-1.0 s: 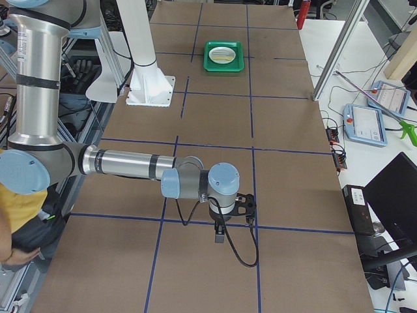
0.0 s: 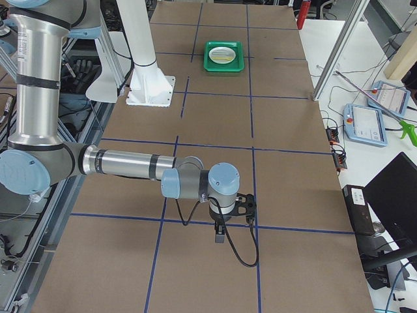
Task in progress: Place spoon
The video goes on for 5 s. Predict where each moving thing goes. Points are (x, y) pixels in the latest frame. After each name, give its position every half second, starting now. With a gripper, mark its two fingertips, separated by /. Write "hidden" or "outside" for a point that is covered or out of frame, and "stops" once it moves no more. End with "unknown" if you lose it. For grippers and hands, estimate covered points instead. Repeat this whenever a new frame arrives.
right gripper (far): outside outside outside (230, 50)/(230, 48) (227, 54)/(227, 52) (224, 58)/(224, 56) (223, 59)/(223, 58) (222, 59)/(222, 57) (223, 56)/(223, 55) (224, 60)/(224, 59) (226, 60)/(226, 58)

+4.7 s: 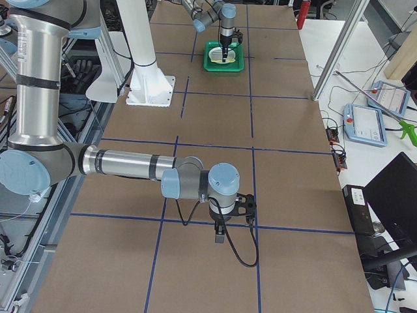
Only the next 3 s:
right gripper (far): (224, 62)/(224, 61) (227, 59)/(227, 57) (230, 56)/(230, 54) outside outside outside outside

